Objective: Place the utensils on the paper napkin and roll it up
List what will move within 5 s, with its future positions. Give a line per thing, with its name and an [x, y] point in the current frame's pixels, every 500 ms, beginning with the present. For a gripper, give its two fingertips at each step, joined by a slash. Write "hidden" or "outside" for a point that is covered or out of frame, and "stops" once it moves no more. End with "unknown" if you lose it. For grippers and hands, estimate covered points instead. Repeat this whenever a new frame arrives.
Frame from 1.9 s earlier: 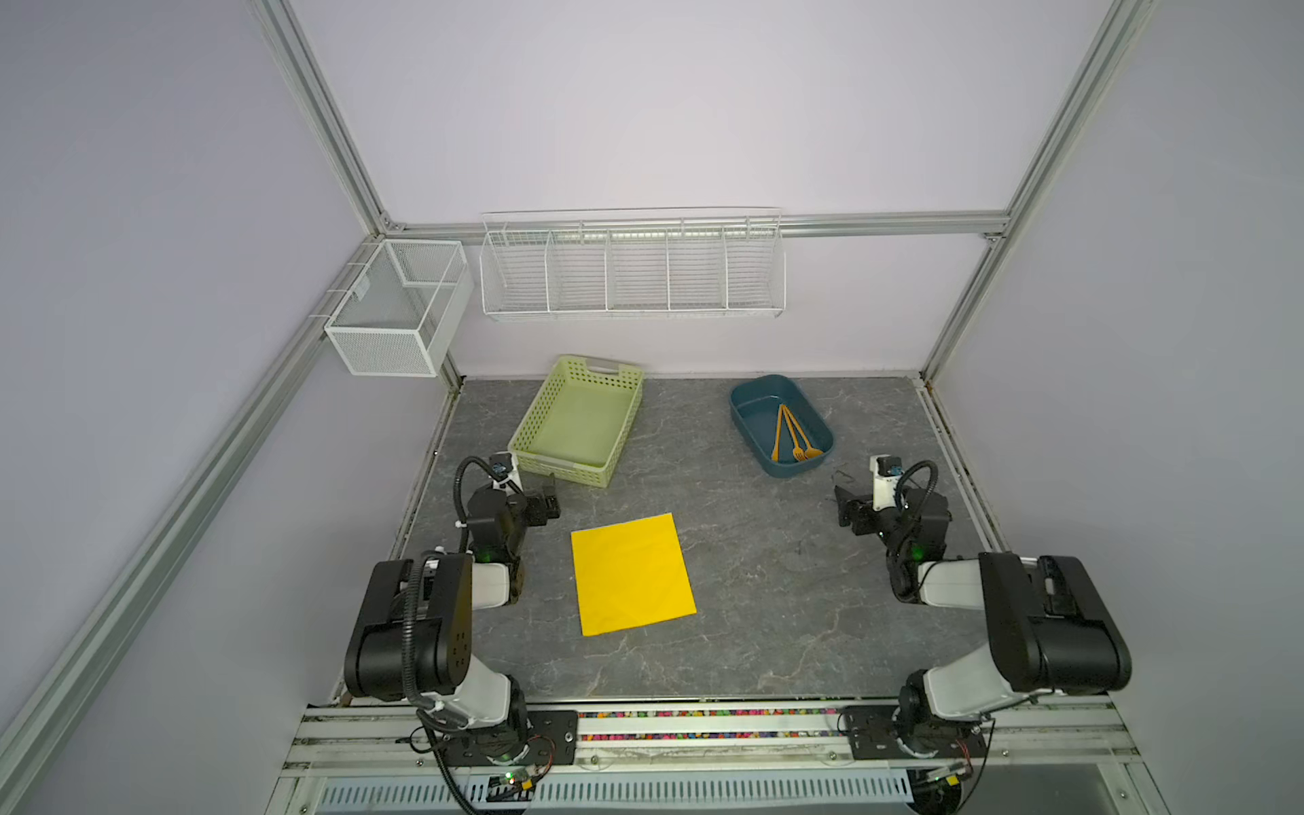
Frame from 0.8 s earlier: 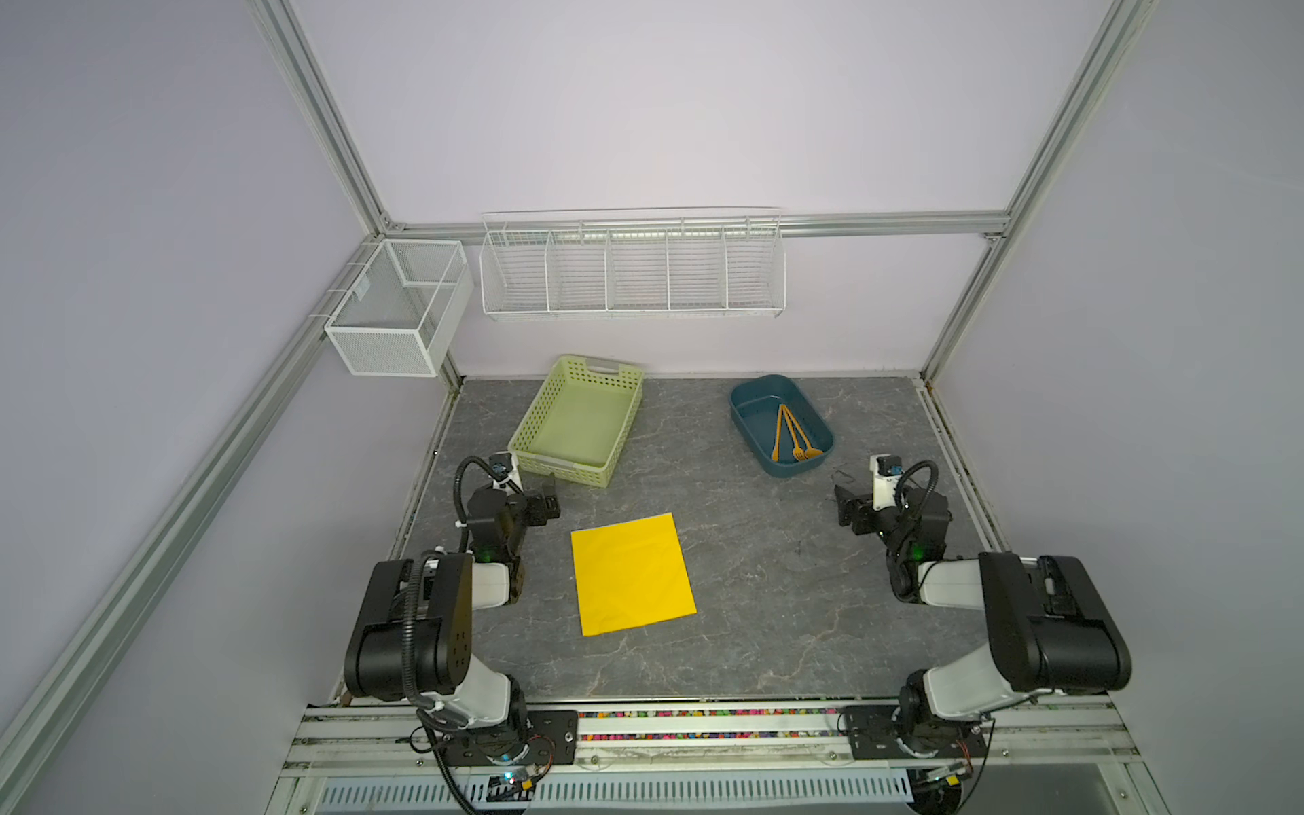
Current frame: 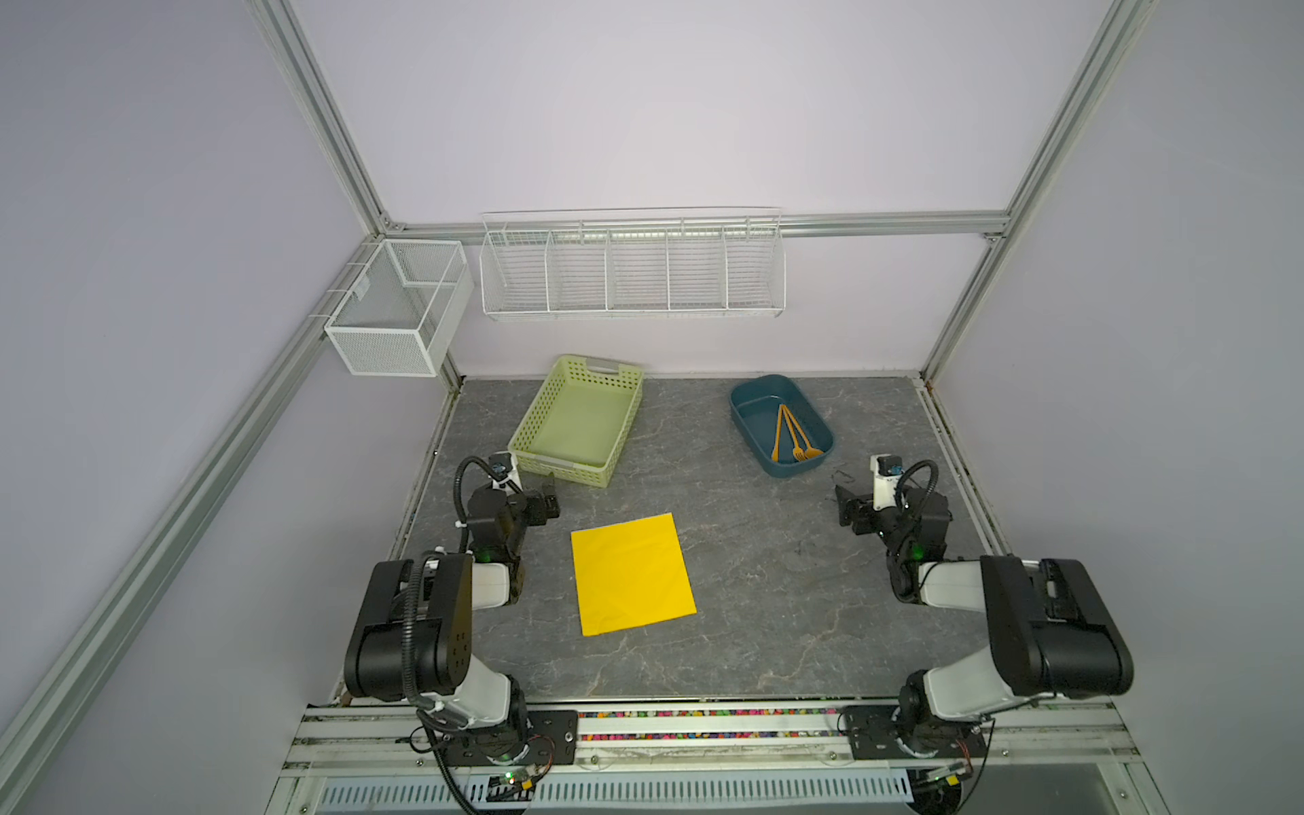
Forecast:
yellow paper napkin: [632, 575] [632, 575] [632, 575] [632, 575] [632, 575] [650, 581] [688, 586] [705, 579] stops
left gripper: [554, 489]/[556, 513] [558, 475]/[560, 501] [555, 460]/[560, 487] [565, 458]/[568, 485] [579, 462]/[577, 488] [581, 463]/[579, 489] [581, 464]/[579, 489] [582, 463]/[580, 487] [597, 446]/[595, 469] [626, 432]/[623, 453] [639, 427]/[637, 448]
right gripper: [837, 493]/[841, 520] [825, 467]/[831, 493] [735, 512]/[750, 535] [669, 566]/[685, 585] [648, 602]/[664, 613] [672, 613]/[689, 623] [716, 606]/[732, 614] [735, 587]/[751, 593] [741, 568]/[757, 576] [760, 522]/[774, 533] [763, 492]/[777, 503]

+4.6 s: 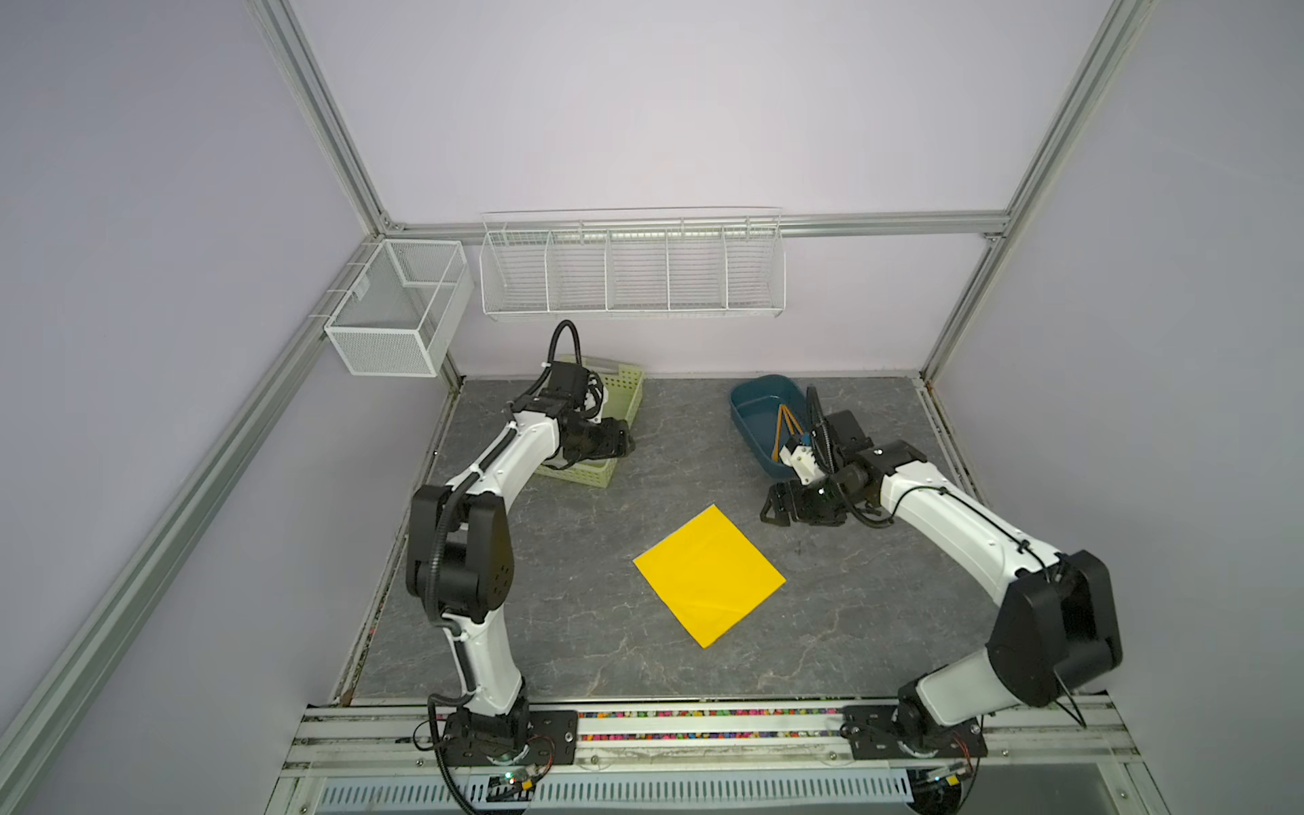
teal plastic tub: [780, 424] [780, 424] [780, 424] [783, 426] [794, 438] [806, 450] [817, 461] [816, 462] [815, 463] [815, 463] [826, 464]
orange plastic spoon: [803, 434] [803, 434] [803, 434] [805, 436] [815, 448] [825, 460] [835, 473] [833, 473] [831, 473] [830, 473] hidden
orange plastic fork: [793, 434] [793, 434] [793, 434] [794, 436] [804, 448] [813, 460] [823, 471] [822, 471] [821, 471] [820, 471] hidden
orange plastic knife: [778, 434] [778, 434] [778, 434] [780, 436] [789, 447] [797, 458] [807, 469] [807, 470] [807, 471] [807, 471] hidden
right gripper: [764, 511]/[778, 524] [763, 487]/[776, 498] [761, 462]/[774, 473] [761, 445]/[773, 455] [767, 457]/[779, 466] [772, 470]/[784, 478] [782, 488]/[795, 494] [797, 505]/[811, 512] [811, 519]/[825, 525] [821, 518]/[834, 521] [830, 509]/[842, 512]

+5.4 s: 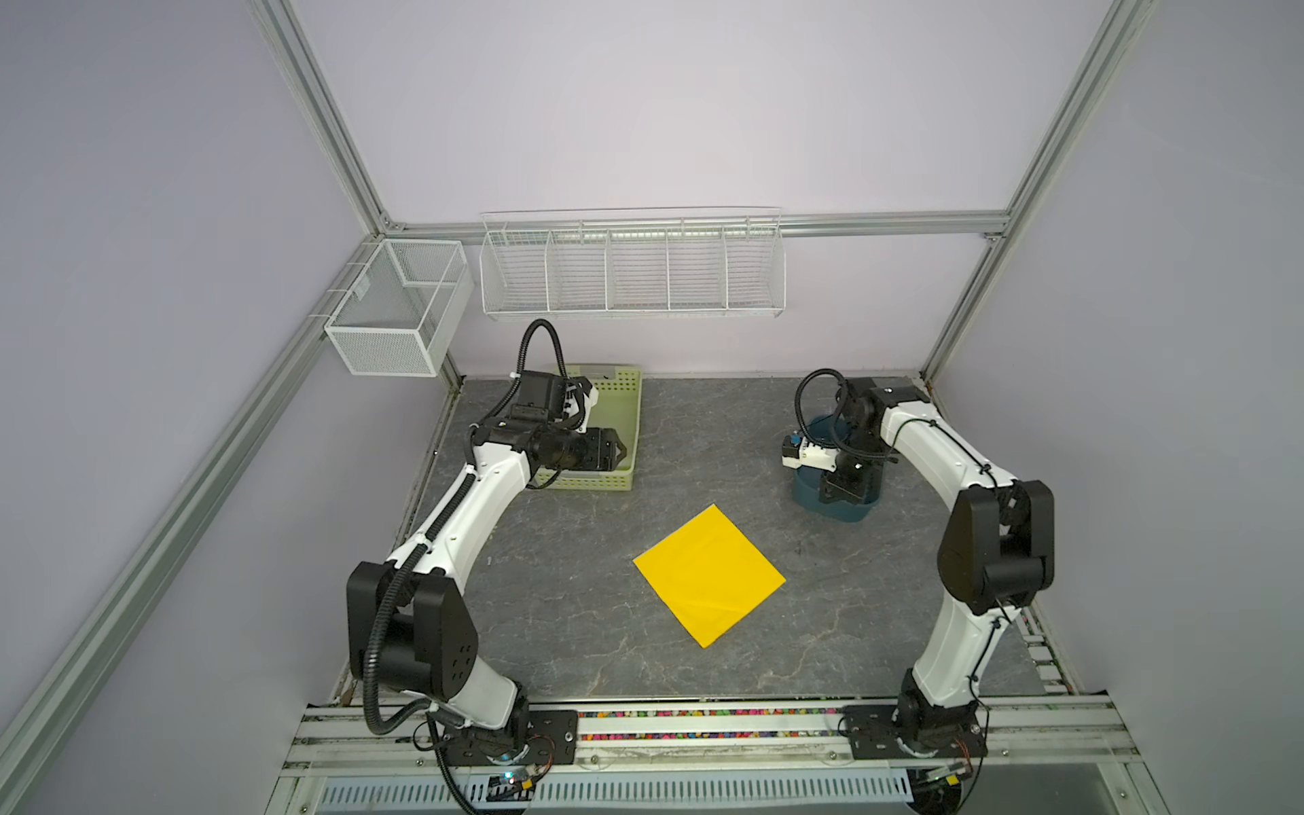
teal plastic tub: [837, 467] [839, 476] [816, 476] stops
left gripper: [621, 440]/[619, 463] [621, 440]/[619, 463] [621, 440]/[619, 463] [621, 440]/[619, 463] [621, 440]/[619, 463] [621, 440]/[619, 463] [620, 440]/[618, 463] [615, 439]/[613, 463] [600, 435]/[598, 461] [583, 444]/[584, 472] [579, 450]/[579, 478]
right gripper: [831, 497]/[844, 501] [830, 505]/[842, 509] [812, 513]/[824, 515] [801, 512]/[813, 514] [815, 520]/[827, 522] [835, 516]/[849, 522] [840, 494]/[855, 504] [843, 470]/[859, 484] [833, 454]/[850, 467] [822, 459]/[842, 468] [819, 466]/[840, 472]

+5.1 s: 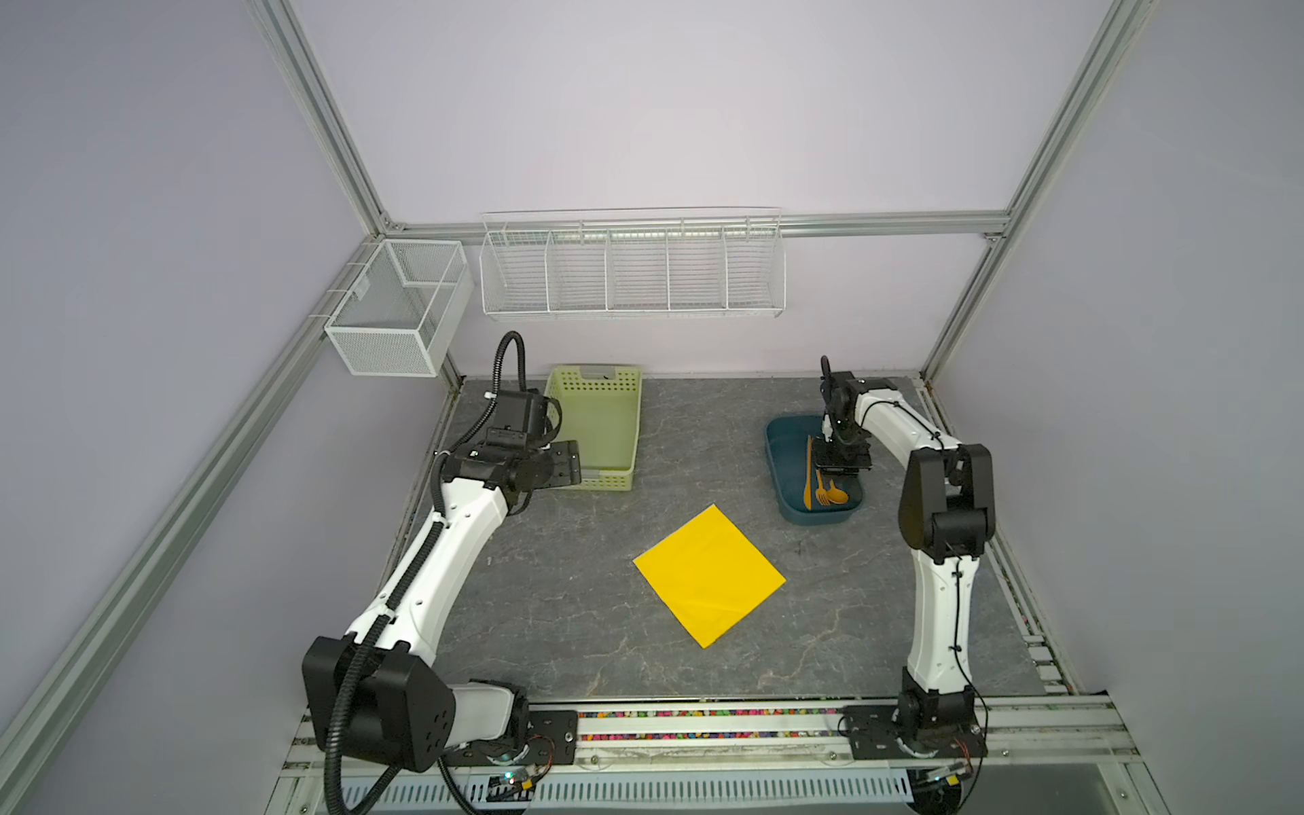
orange plastic spoon: [829, 475] [829, 475] [829, 475] [825, 477] [827, 477] [793, 490] [759, 504] [725, 518] [719, 516] [713, 515] [711, 508]
left gripper: [579, 450]/[579, 479] [579, 450]/[579, 479] [575, 454]/[577, 483] [575, 454]/[577, 483] [577, 450]/[579, 479] [614, 461]/[612, 486] [651, 472]/[645, 494] [689, 483]/[678, 501] [697, 511]/[686, 526] [703, 534]/[693, 546] [697, 530]/[691, 540]
right gripper: [819, 467]/[840, 473] [821, 465]/[840, 471] [819, 467]/[835, 473] [815, 471]/[825, 475] [819, 473]/[827, 477] [791, 484]/[799, 490] [762, 496]/[770, 503] [733, 507]/[742, 515] [723, 507]/[731, 515] stops

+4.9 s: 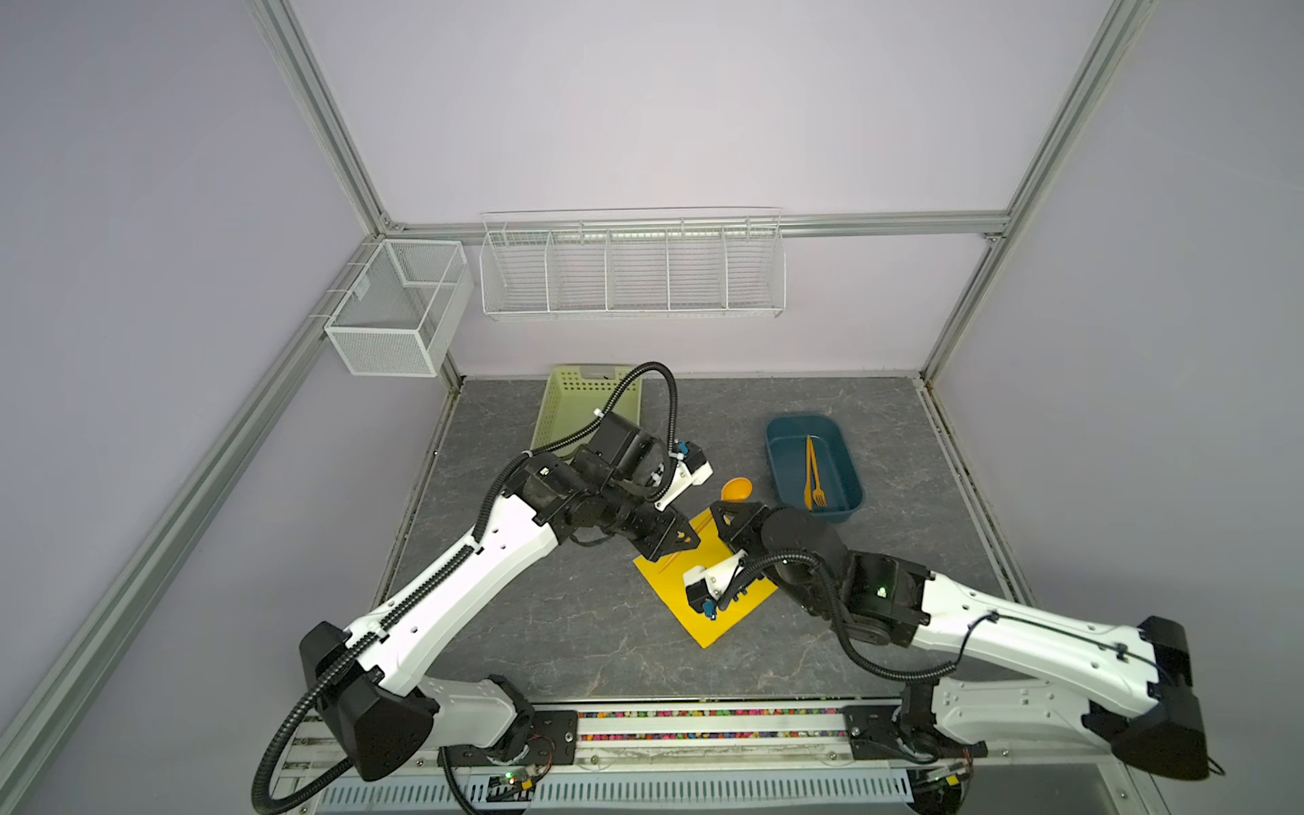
orange plastic spoon: [713, 515] [705, 480] [696, 463] [695, 459] [696, 457] [697, 456] [697, 457] [699, 459] [708, 464] [703, 496] [697, 529]
left gripper: [699, 536]/[693, 546] [692, 505]/[684, 517] [691, 489]/[683, 502] [694, 484]/[686, 494] [696, 482]/[688, 493] [697, 481]/[689, 493] [696, 480]/[688, 494] [693, 479]/[683, 498] [687, 479]/[675, 503] [647, 477]/[634, 506] [623, 489]/[612, 520]
right gripper: [711, 505]/[723, 522] [740, 483]/[742, 513] [725, 495]/[736, 523] [703, 471]/[719, 496] [694, 457]/[707, 477] [691, 453]/[700, 467] [691, 454]/[699, 465] [694, 456]/[703, 466] [702, 462]/[711, 472] [699, 491]/[708, 498] [691, 520]/[701, 525]

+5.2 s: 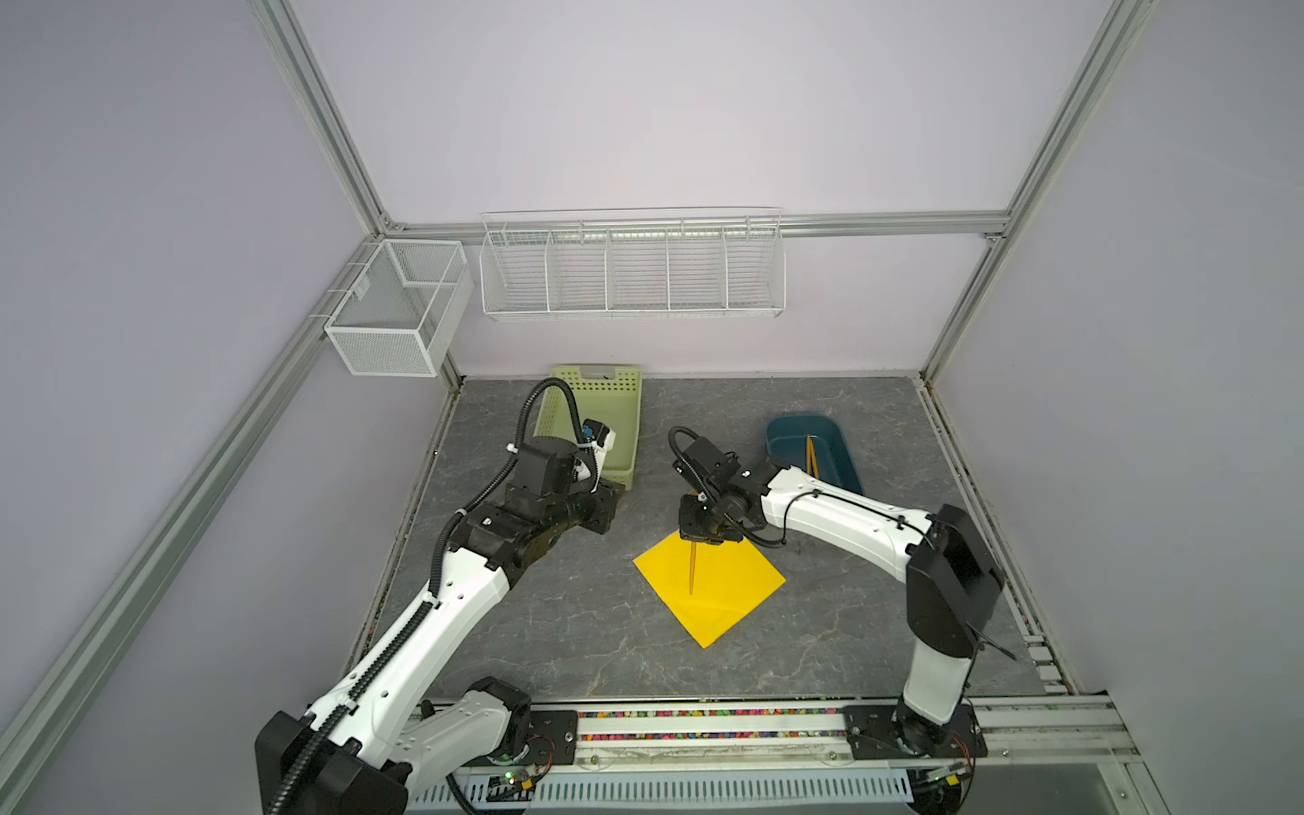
right gripper: [687, 532]/[697, 536] [685, 542]/[697, 546] [689, 544]/[701, 548] [693, 546]/[705, 550] [692, 546]/[706, 550] [687, 546]/[711, 552] [702, 519]/[726, 527] [718, 493]/[741, 502] [758, 465]/[780, 475] [815, 451]/[835, 460] [813, 463]/[831, 469]

